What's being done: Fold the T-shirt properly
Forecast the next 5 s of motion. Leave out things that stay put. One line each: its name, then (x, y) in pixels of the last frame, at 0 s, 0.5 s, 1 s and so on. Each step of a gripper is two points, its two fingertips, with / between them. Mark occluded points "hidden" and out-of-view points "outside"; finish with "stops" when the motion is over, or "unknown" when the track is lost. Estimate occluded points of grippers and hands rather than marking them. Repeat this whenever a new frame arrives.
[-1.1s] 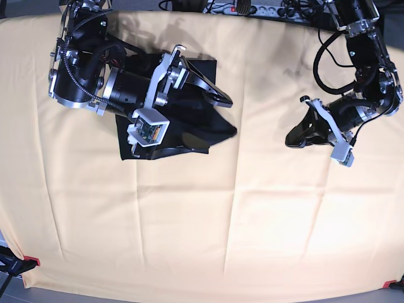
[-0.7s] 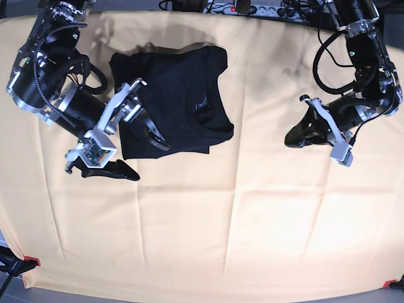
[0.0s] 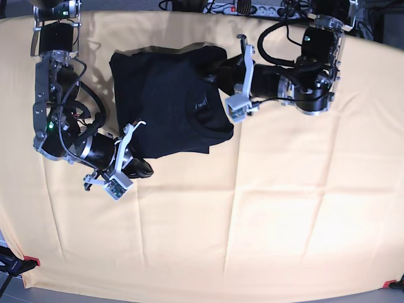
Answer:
black T-shirt: (172, 102) (170, 105) (169, 107) (167, 118) (165, 127) (165, 121) (164, 115) (162, 106) stops
robot's left gripper: (193, 72)/(193, 72) (176, 47)/(175, 47) (178, 89)/(178, 89) (188, 141)/(188, 140) (206, 162)/(206, 162) (185, 142)/(185, 141) (175, 108)/(175, 108) (168, 91)/(168, 90) (188, 121)/(187, 120) (225, 117)/(225, 117) (243, 41)/(243, 40)
robot's right gripper: (153, 174)/(153, 175) (144, 162)/(143, 162) (139, 136)/(138, 137) (138, 109)/(137, 110) (108, 114)/(107, 114) (119, 119)/(119, 120) (140, 108)/(140, 108) (139, 76)/(139, 76) (127, 84)/(126, 84) (108, 70)/(107, 71) (100, 11)/(99, 12)

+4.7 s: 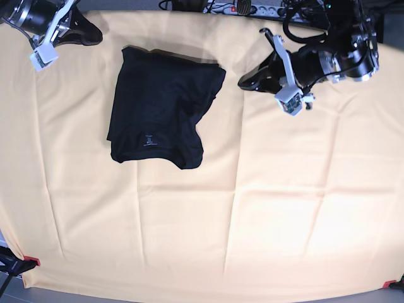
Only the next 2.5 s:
robot's left gripper: (235, 89)/(235, 89) (254, 3)/(253, 2) outside outside outside outside
robot's right gripper: (101, 42)/(100, 43) outside outside outside outside outside

